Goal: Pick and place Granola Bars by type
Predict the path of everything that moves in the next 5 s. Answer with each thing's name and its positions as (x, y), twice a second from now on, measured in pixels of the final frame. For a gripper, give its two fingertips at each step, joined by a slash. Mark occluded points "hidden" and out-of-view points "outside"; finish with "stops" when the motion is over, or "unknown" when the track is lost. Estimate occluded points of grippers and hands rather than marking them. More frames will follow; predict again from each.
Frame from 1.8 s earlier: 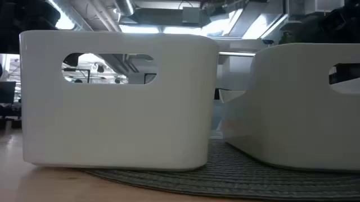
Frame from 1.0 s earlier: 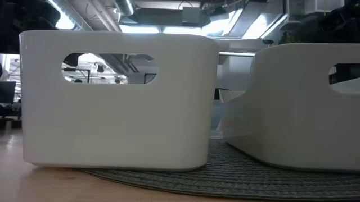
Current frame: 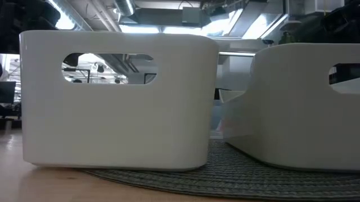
left gripper: (76, 62)/(70, 56) (77, 57)/(70, 56) (77, 52)/(70, 56) outside outside (101, 72)/(105, 65) (105, 101)/(109, 96) (110, 124)/(115, 121) (119, 91)/(124, 89) (128, 45)/(134, 43) outside
right gripper: (284, 35)/(280, 45) (284, 35)/(279, 45) (283, 35)/(279, 45) (281, 33)/(277, 45) (280, 30)/(275, 43) stops

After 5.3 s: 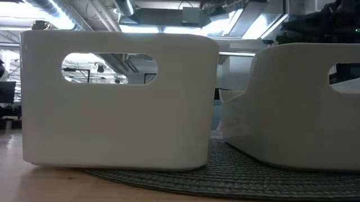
left gripper: outside (172, 22)/(175, 18) (161, 67)/(166, 64) (169, 107)/(174, 104) (176, 102)/(181, 99) (144, 47)/(153, 43) (45, 19)/(81, 3) (3, 75)/(5, 47) (0, 120)/(0, 111) (0, 131)/(0, 128) (0, 97)/(0, 90)
right gripper: (281, 26)/(276, 38) (283, 17)/(278, 32) (283, 16)/(278, 31) (282, 22)/(276, 37) (281, 27)/(276, 41) (280, 29)/(275, 42) (280, 30)/(275, 43) stops

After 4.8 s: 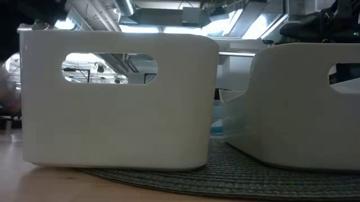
orange and teal granola bar: (9, 97) hidden hidden hidden hidden hidden (139, 26) hidden hidden hidden hidden
left gripper: (0, 97)/(0, 90) outside outside outside outside outside (120, 46)/(127, 42) (120, 55)/(141, 52) (76, 44)/(111, 30) (42, 22)/(80, 11) (30, 21)/(64, 19)
right gripper: (280, 31)/(275, 44) (278, 33)/(276, 45) (278, 33)/(276, 45) (278, 34)/(276, 45) (278, 37)/(276, 46) (278, 39)/(277, 47) stops

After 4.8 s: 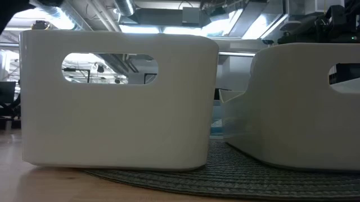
pink and yellow granola bar: hidden hidden hidden hidden hidden (3, 132) (13, 99) hidden hidden hidden hidden
left gripper: (28, 0)/(62, 3) (33, 53)/(66, 43) (35, 90)/(68, 72) (20, 113)/(51, 95) (0, 136)/(20, 123) (0, 133)/(10, 124) (13, 97)/(22, 91) outside outside outside outside

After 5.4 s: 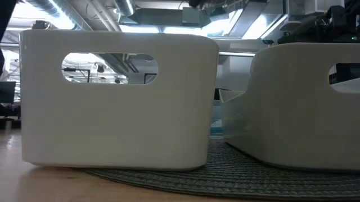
pink and yellow granola bar: hidden (262, 35) (258, 79) hidden hidden hidden hidden hidden hidden hidden hidden
left gripper: (193, 7)/(204, 0) (256, 44)/(277, 43) (249, 85)/(267, 81) (250, 60)/(272, 44) (230, 44)/(253, 26) (185, 46)/(205, 40) (170, 66)/(188, 59) (159, 87)/(177, 79) (157, 109)/(175, 102) (155, 127)/(174, 121) (155, 129)/(170, 125)

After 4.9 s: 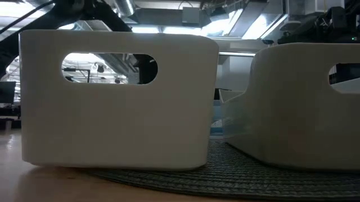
teal and white granola bar: hidden hidden hidden (139, 83) (139, 60) (139, 21) hidden hidden hidden (152, 3) (119, 59)
left gripper: (155, 129)/(172, 125) (155, 129)/(163, 126) (150, 111)/(158, 108) (145, 93)/(153, 90) (141, 63)/(150, 62) (137, 25)/(149, 26) outside outside outside (143, 0)/(160, 0) (128, 56)/(143, 62)

